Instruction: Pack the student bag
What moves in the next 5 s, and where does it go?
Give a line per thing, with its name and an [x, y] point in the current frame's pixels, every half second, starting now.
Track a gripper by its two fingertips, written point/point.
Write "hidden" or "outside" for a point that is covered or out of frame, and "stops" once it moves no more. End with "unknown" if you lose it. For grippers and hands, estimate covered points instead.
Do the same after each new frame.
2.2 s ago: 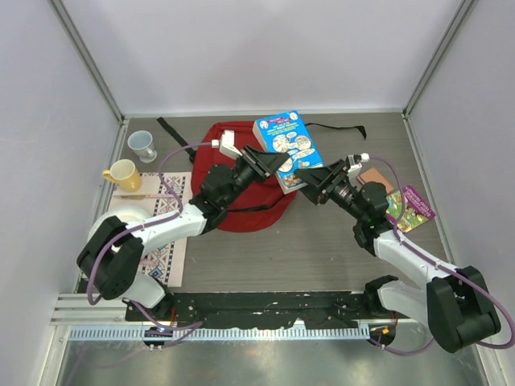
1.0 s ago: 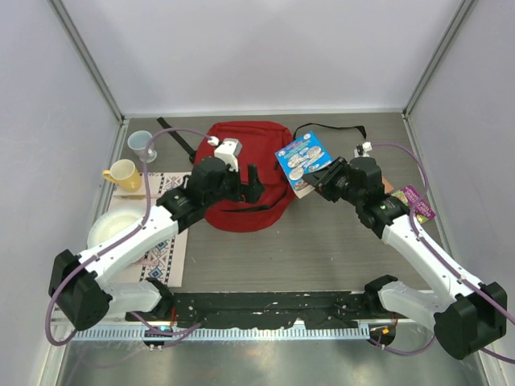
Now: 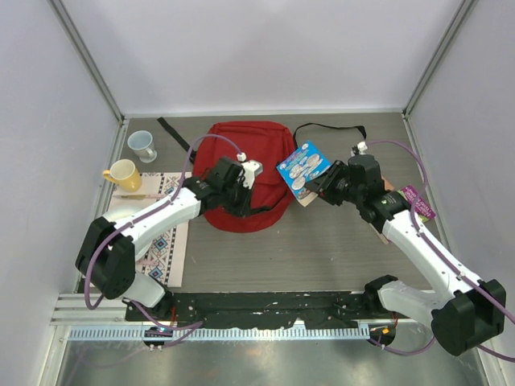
red backpack: [245, 176] [257, 182] [263, 188] stops
blue book: [304, 174] [354, 169] [358, 171] [353, 174] [333, 183] [303, 202] [281, 195] [275, 186] hidden [266, 176] [263, 175]
robot's left gripper: [251, 214]/[251, 214] [282, 208]/[282, 208] [293, 192]/[293, 192] [276, 159]/[276, 159] [271, 145]/[271, 145] [272, 144]/[272, 144] [274, 148]/[274, 148] [274, 150]/[274, 150] [279, 154]/[279, 154] [279, 160]/[279, 160] [279, 163]/[279, 163]
robot's right gripper: [307, 185]/[312, 189] [349, 179]/[353, 184] [363, 181]/[367, 185] [357, 191]/[361, 196] [339, 197]/[342, 201] [321, 216]/[324, 221] [286, 203]/[288, 208] [278, 191]/[281, 196] [258, 186]/[261, 190] [262, 196]/[272, 208] [260, 194]/[264, 198]

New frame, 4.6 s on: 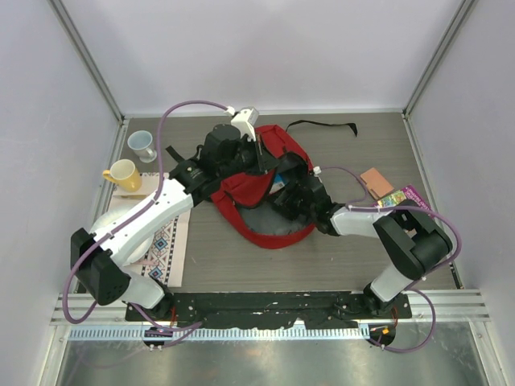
purple book: [398, 214] [398, 214] [398, 214] [398, 214] [398, 214] [398, 214] [396, 212] [394, 210] [389, 211] [367, 222] [365, 231]
tan leather wallet: [376, 183] [376, 183] [376, 183] [376, 183] [376, 183] [376, 182] [375, 182] [374, 181] [370, 179] [352, 173] [352, 173]
robot's left gripper: [280, 162]/[280, 162] [275, 168]/[275, 168] [268, 177]/[278, 178] [277, 168]/[300, 169] [330, 176]/[351, 179] [353, 191]/[371, 193] [362, 204]/[378, 206] [370, 214]/[376, 215] [363, 211]/[366, 211] [343, 238]/[345, 238] [348, 215]/[363, 216]
robot's right gripper: [266, 200]/[273, 207] [265, 194]/[275, 202] [334, 184]/[353, 200] [379, 196]/[397, 221] [398, 211]/[412, 238] [398, 226]/[406, 251] [400, 221]/[408, 245] [396, 226]/[402, 242] [391, 228]/[393, 232] [377, 226]/[385, 241] [381, 221]/[390, 237]

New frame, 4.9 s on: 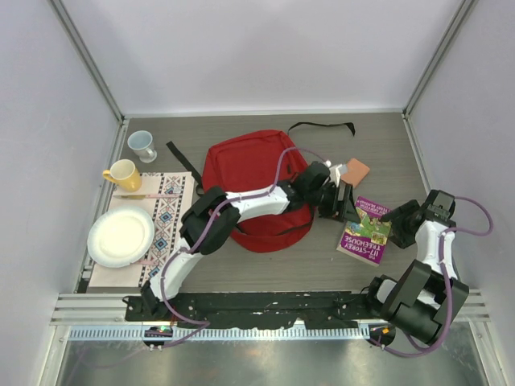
purple book: [365, 231] [365, 231] [365, 228] [365, 224] [359, 216] [352, 197] [352, 188] [351, 181] [340, 166] [329, 163] [320, 169]
robot's left gripper: [344, 221]/[359, 221] [344, 223]/[360, 222] [349, 225]/[358, 224] [354, 217]/[362, 217] [357, 216]/[358, 216] [343, 191]/[345, 191] [344, 183]/[346, 183] [324, 178]/[337, 173] [318, 162]/[329, 158] [317, 152]/[324, 147] [317, 151]/[318, 149]
robot's right gripper: [381, 221]/[390, 237] [379, 223]/[389, 240] [376, 220]/[386, 238] [373, 216]/[383, 234] [371, 216]/[381, 236] [365, 196]/[372, 216] [353, 184]/[360, 201] [351, 182]/[353, 187] [340, 163]/[340, 167] [328, 164]/[328, 167] [325, 164]/[326, 170]

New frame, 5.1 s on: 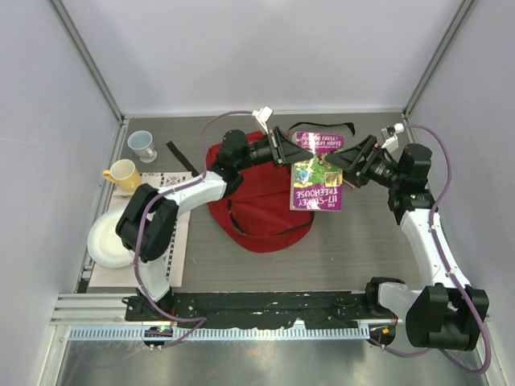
purple book: [317, 171] [279, 158] [271, 162] [274, 158] [273, 157] [276, 151] [294, 158] [328, 161] [351, 162] [354, 165] [355, 167]
robot's left gripper: [310, 154]/[312, 153] [268, 144]/[271, 142] [260, 148]/[263, 146] [262, 145]/[265, 143] [261, 146]/[263, 143] [261, 142]/[263, 139] [255, 165]/[271, 159] [243, 180]/[266, 184] [279, 211]/[298, 227] [286, 223]/[300, 237] [291, 228]/[292, 229]
robot's right gripper: [327, 158]/[333, 169] [332, 174]/[350, 185] [315, 178]/[324, 193] [292, 181]/[298, 197] [282, 175]/[285, 187] [285, 171]/[285, 174] [298, 174]/[301, 178] [327, 178]/[332, 181] [347, 179]/[354, 183] [348, 181]/[354, 185] [349, 183]/[355, 187]

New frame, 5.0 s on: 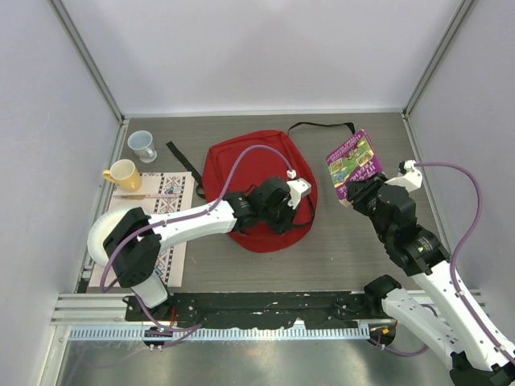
purple book: [355, 167] [358, 171] [358, 177] [334, 194] [291, 209] [277, 193] [278, 186] [271, 187] [267, 182] [264, 178] [262, 174]
robot's left gripper: [291, 228]/[292, 229] [292, 216]/[292, 216] [273, 181]/[273, 181] [270, 150]/[270, 150] [273, 150]/[273, 150] [275, 152]/[275, 152] [277, 156]/[277, 156] [280, 158]/[280, 158] [279, 161]/[279, 161] stops
robot's right gripper: [349, 183]/[355, 187] [353, 186]/[359, 190] [356, 193]/[363, 197] [332, 207]/[337, 211] [299, 217]/[302, 221] [281, 194]/[284, 199] [282, 193]/[285, 198] [267, 190]/[270, 194] [260, 187]/[267, 199] [265, 192]/[273, 201] [256, 188]/[257, 189]

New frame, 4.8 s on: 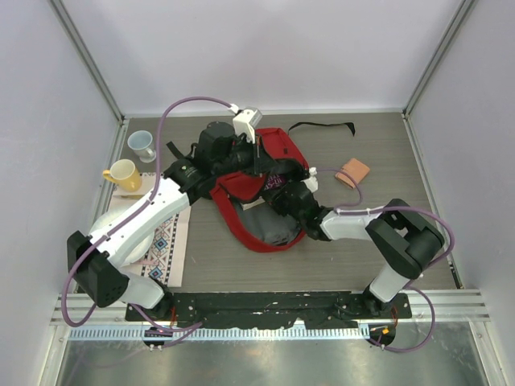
red backpack: [262, 190] [262, 190] [261, 190] [261, 190] [261, 190] [261, 190] [264, 185] [270, 177] [270, 176] stops
robot's left gripper: [278, 163]/[278, 163] [275, 166]/[275, 166] [275, 181]/[275, 181] [277, 218]/[293, 225] [240, 189]/[267, 196] [221, 214]/[246, 211] [235, 217]/[236, 217] [265, 242]/[266, 242] [233, 211]/[256, 207] [227, 204]/[248, 195] [230, 198]/[246, 188]
robot's right gripper: [263, 194]/[264, 196] [256, 190]/[262, 195] [291, 196]/[304, 204] [324, 203]/[341, 214] [303, 204]/[324, 217] [295, 207]/[311, 221] [306, 210]/[307, 211] [314, 178]/[316, 179] [318, 170]/[339, 179] [311, 195]/[328, 205] [304, 197]/[321, 207]

